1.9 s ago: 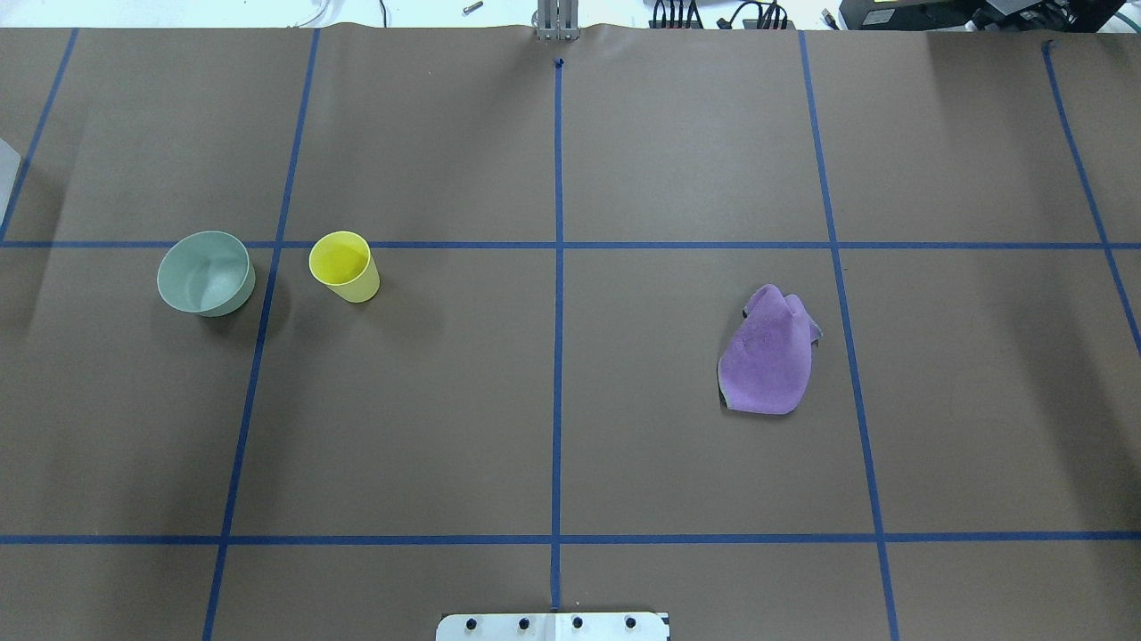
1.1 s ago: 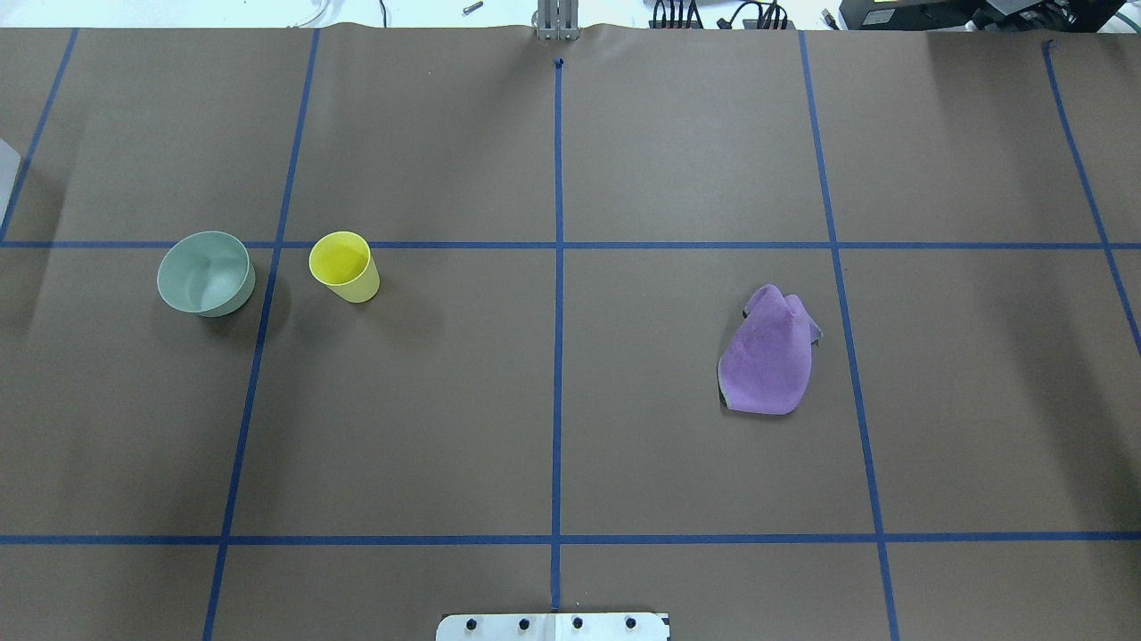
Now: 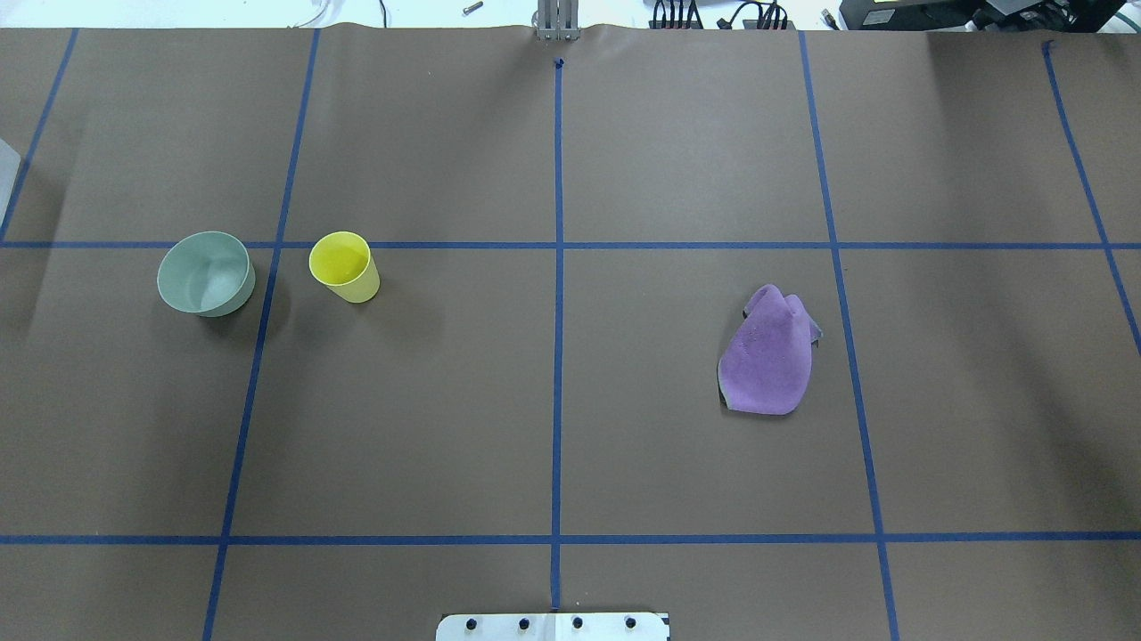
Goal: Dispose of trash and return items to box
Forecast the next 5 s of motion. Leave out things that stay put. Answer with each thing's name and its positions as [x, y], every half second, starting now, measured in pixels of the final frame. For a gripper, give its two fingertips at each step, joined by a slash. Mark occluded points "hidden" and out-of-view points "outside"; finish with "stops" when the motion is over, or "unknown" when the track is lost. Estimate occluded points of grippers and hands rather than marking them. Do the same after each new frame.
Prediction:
robot's left gripper: outside [11, 211]/[73, 222] [116, 238]/[176, 250] [177, 249]/[214, 256] [198, 252]/[199, 252] [67, 191]/[69, 191] outside outside outside outside outside
robot's right gripper: [1135, 242]/outside [1035, 239]/[1106, 227] [974, 250]/[1045, 238] stops

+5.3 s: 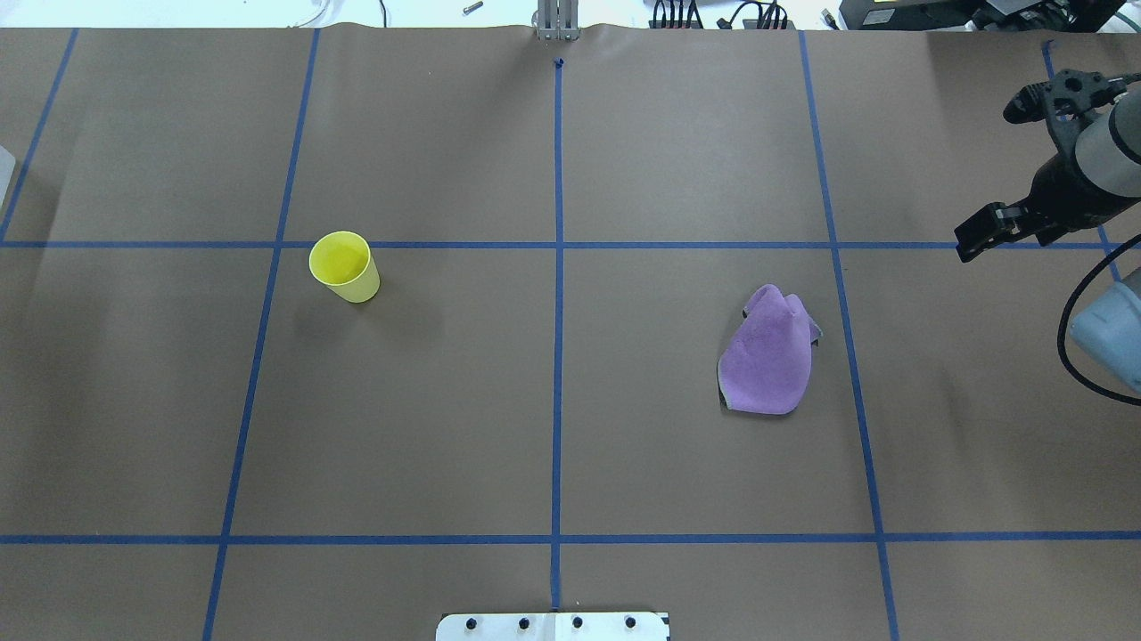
yellow plastic cup: [344, 265] [344, 265] [344, 265] [343, 265] [341, 264] [314, 237] hidden hidden hidden hidden hidden
robot's left gripper: outside outside [180, 176]/[238, 173] [290, 239]/[348, 240] [312, 248]/[354, 249] [329, 240]/[331, 240] [187, 150]/[188, 150] outside outside outside outside

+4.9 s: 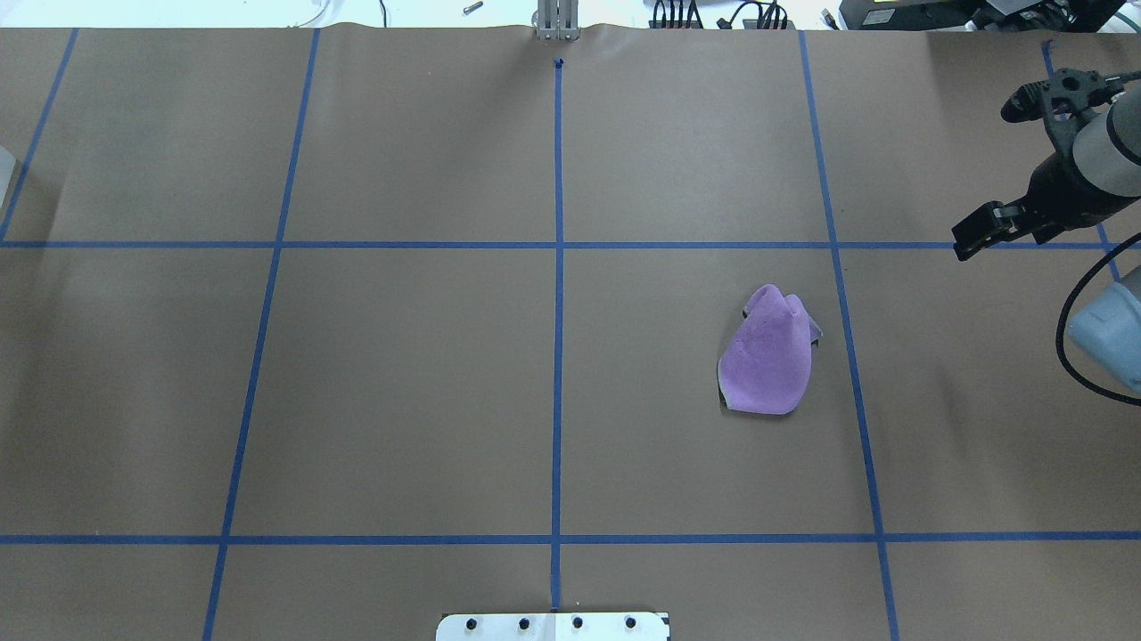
purple cloth: [768, 353] [768, 353] [768, 353] [768, 353] [768, 353] [768, 351] [770, 343] [809, 315] [986, 274] hidden hidden
robot's right gripper: [965, 253]/[1035, 240] [962, 251]/[1033, 239] [920, 265]/[993, 263] [836, 321]/[912, 330] [771, 336]/[838, 346] [785, 323]/[826, 329] [790, 311]/[814, 315] [823, 275]/[826, 275] [984, 230]/[986, 230] outside outside

